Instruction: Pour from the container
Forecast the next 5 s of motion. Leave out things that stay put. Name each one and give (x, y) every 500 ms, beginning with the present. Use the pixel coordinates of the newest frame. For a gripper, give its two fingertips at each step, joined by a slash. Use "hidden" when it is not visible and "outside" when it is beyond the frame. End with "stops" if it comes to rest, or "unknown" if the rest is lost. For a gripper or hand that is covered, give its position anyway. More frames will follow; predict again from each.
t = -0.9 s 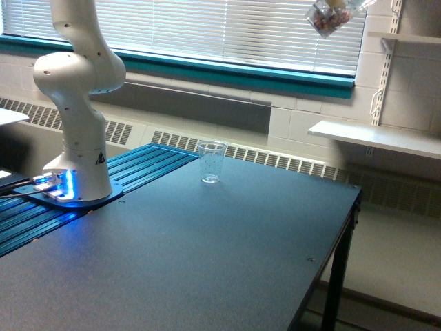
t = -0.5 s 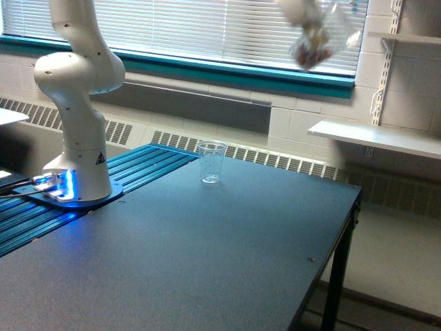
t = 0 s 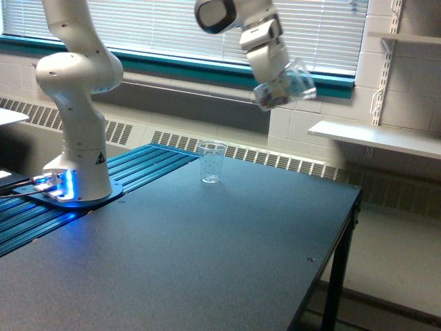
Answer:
clear plastic container: (285, 87) (261, 83) (239, 86) (221, 89) (203, 98) (196, 103) (191, 112) (193, 114) (194, 116) (192, 118) (190, 120)
small colorful beads: (272, 98) (249, 94) (228, 96) (211, 98) (192, 105) (185, 109) (181, 117) (183, 118) (185, 119) (183, 120) (182, 122)
gripper: (283, 92)/(283, 91) (259, 89)/(260, 89) (236, 94)/(237, 94) (222, 93)/(222, 92) (204, 100)/(204, 100) (196, 105)/(196, 105) (191, 113)/(191, 113) (191, 118)/(192, 118) (194, 117)/(194, 117) (198, 119)/(198, 119) (194, 121)/(194, 120)

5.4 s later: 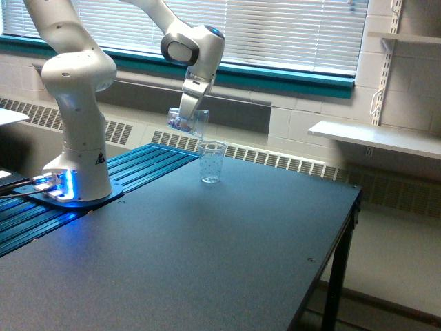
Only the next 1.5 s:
small colorful beads: (181, 123) (195, 143) (209, 162) (216, 174)

